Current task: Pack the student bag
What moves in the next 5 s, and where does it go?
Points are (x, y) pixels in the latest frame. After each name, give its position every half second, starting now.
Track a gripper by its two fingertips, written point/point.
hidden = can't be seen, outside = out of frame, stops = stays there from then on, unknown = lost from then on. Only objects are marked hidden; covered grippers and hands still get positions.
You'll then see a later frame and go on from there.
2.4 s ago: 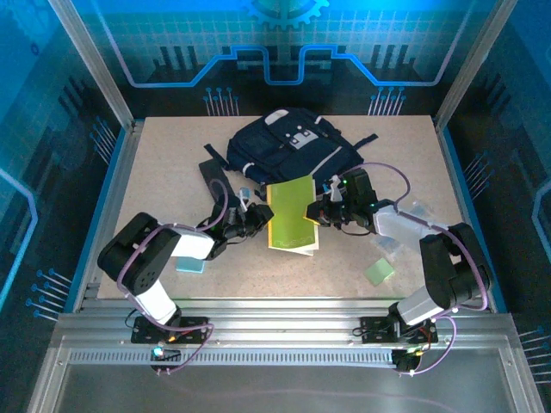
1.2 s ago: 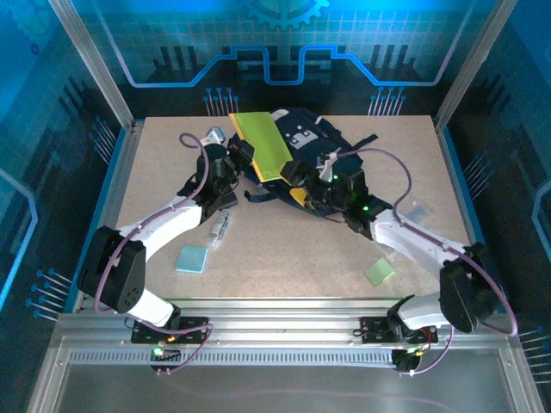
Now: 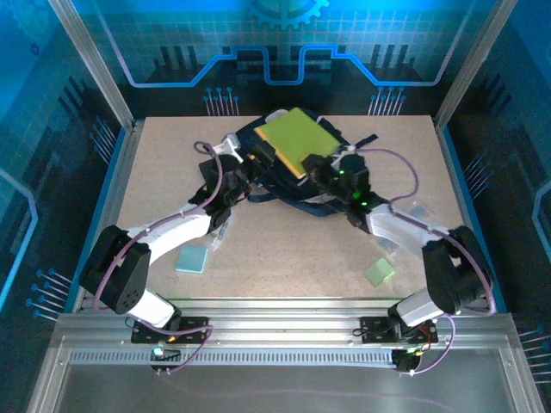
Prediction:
green notebook with yellow spine: (298, 143) (389, 164) (403, 180) (400, 179) (400, 178) (405, 179) (352, 169) (316, 150) (298, 148) (299, 150) hidden
robot's left gripper: (259, 155)/(271, 145) (302, 157)/(322, 161) (319, 194)/(333, 203) (322, 188)/(331, 195) (324, 198)/(324, 198) (320, 167)/(320, 167) (312, 140)/(312, 140) (314, 137)/(314, 137) (314, 138)/(315, 138) (317, 137)/(317, 137) (308, 147)/(325, 147)
robot's right gripper: (302, 159)/(302, 160) (386, 179)/(387, 180) (401, 193)/(401, 194) (399, 193)/(399, 194) (399, 193)/(399, 193) (402, 193)/(403, 194) (358, 184)/(359, 184) (318, 162)/(318, 162) (291, 152)/(295, 159) (329, 161)/(339, 176) (357, 171)/(377, 183)

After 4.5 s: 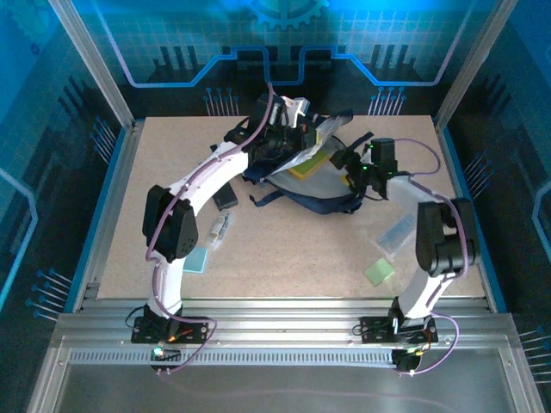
navy blue backpack: (296, 156) (296, 158) (295, 161) (296, 162) (299, 162) (301, 162) (302, 162) (304, 161) (308, 159) (318, 161) (313, 162)
robot's left gripper: (317, 137)/(317, 137) (307, 148)/(325, 148) (253, 182)/(270, 171) (245, 191)/(256, 176) (253, 176)/(253, 176) (263, 177)/(263, 177) (264, 176)/(264, 176) (265, 171)/(265, 171) (267, 166)/(268, 166) (265, 157)/(271, 149) (257, 184)/(267, 168)
robot's right gripper: (330, 161)/(340, 176) (357, 171)/(377, 183) (314, 192)/(335, 199) (299, 196)/(320, 202) (266, 207)/(278, 209) (268, 198)/(280, 199) (274, 190)/(274, 190) (285, 193)/(286, 193) (310, 205)/(311, 205) (312, 211)/(312, 211) (279, 201)/(279, 201)

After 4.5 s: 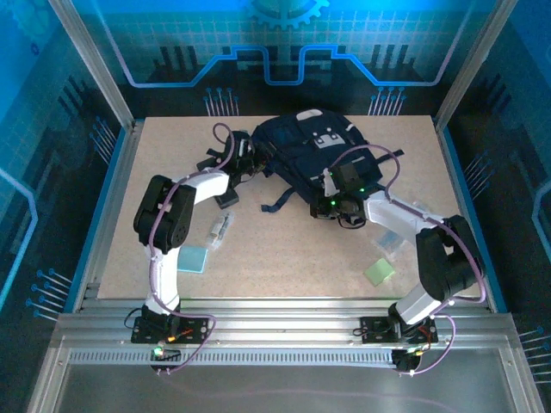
navy blue backpack: (318, 161) (313, 162) (308, 162) (307, 163) (308, 163) (306, 162) (304, 160) (307, 159) (309, 157) (309, 155) (302, 155)
robot's left gripper: (265, 157)/(271, 150) (256, 184)/(266, 168) (277, 178)/(277, 177) (275, 181)/(275, 181) (271, 166)/(272, 166) (241, 177)/(255, 160) (242, 201)/(252, 183) (263, 189)/(264, 187) (257, 185)/(258, 183) (254, 169)/(261, 159) (236, 188)/(246, 165)
robot's right gripper: (312, 211)/(312, 211) (279, 201)/(279, 201) (288, 211)/(288, 211) (324, 214)/(325, 214) (327, 209)/(327, 209) (270, 210)/(271, 210) (263, 202)/(264, 202) (283, 212)/(283, 212) (329, 218)/(330, 218) (320, 206)/(321, 206) (286, 200)/(286, 200)

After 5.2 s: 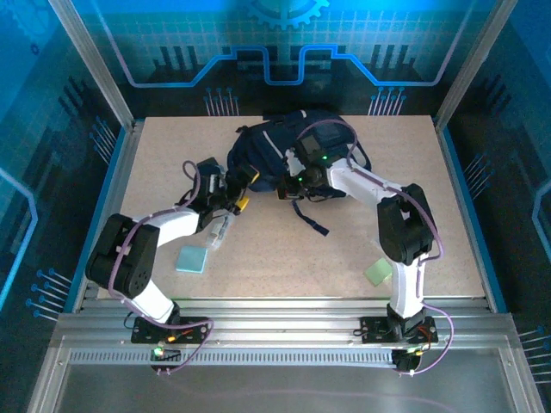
navy blue backpack: (300, 155) (301, 156) (302, 158) (300, 162) (301, 164) stops
robot's left gripper: (247, 197)/(256, 174) (269, 182)/(269, 182) (271, 181)/(272, 179) (267, 194)/(273, 181) (261, 187)/(275, 178) (266, 191)/(282, 184) (274, 219)/(290, 212) (276, 221)/(290, 213) (276, 220)/(290, 212) (272, 213)/(285, 204) (260, 203)/(276, 196)
robot's right gripper: (280, 197)/(280, 198) (284, 212)/(285, 212) (325, 205)/(326, 205) (326, 201)/(342, 203) (317, 198)/(331, 202) (327, 204)/(342, 212) (341, 193)/(356, 201) (335, 190)/(349, 196) (329, 187)/(344, 192) (313, 181)/(324, 187) (357, 188)/(370, 197)

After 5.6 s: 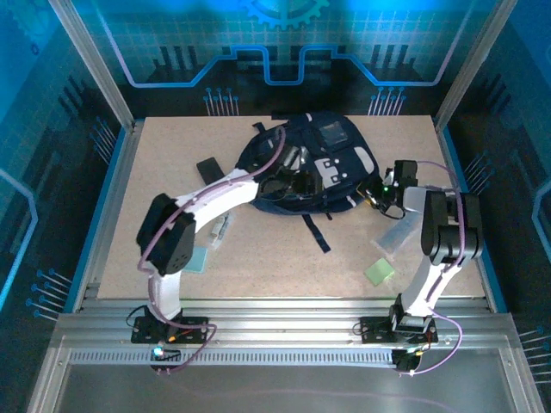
navy blue backpack: (306, 164) (296, 163) (290, 162) (290, 162) (290, 162) (295, 161) (301, 160) (303, 159) (301, 159) (302, 158) (320, 160)
robot's left gripper: (300, 187)/(318, 186) (297, 197)/(313, 198) (293, 203)/(303, 205) (292, 202)/(303, 204) (295, 201)/(298, 201) (292, 200)/(294, 200) (280, 201)/(282, 202) (282, 198)/(283, 198) (282, 197)/(283, 197) (282, 198)/(284, 198) (278, 186)/(279, 187)
robot's right gripper: (358, 190)/(362, 196) (341, 200)/(341, 200) (337, 201)/(338, 201) (337, 201)/(337, 201) (337, 201)/(337, 201) (338, 201)/(338, 201) (348, 199)/(348, 199) (353, 188)/(358, 196) (321, 199)/(333, 214) (320, 198)/(320, 198) (345, 192)/(345, 192)

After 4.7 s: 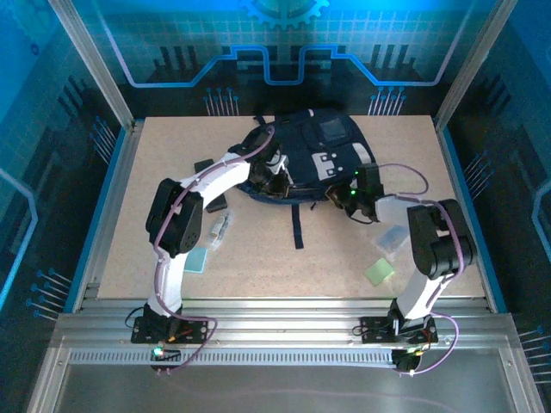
navy blue backpack: (305, 157) (331, 162) (333, 160) (327, 160) stops
robot's left gripper: (279, 194)/(281, 194) (251, 181)/(251, 181) (265, 185)/(275, 185) (299, 183)/(307, 186) (289, 199)/(301, 205) (292, 202)/(292, 202) (279, 193)/(280, 193) (287, 190)/(288, 190) (302, 190)/(302, 190) (304, 195)/(304, 195) (293, 189)/(294, 189)
robot's right gripper: (329, 194)/(329, 194) (366, 194)/(366, 194) (359, 195)/(359, 195) (352, 196)/(352, 196) (351, 196)/(351, 196) (351, 199)/(351, 199) (353, 198)/(353, 198) (357, 183)/(363, 190) (352, 172)/(361, 184) (326, 193)/(330, 201) (323, 192)/(323, 192)

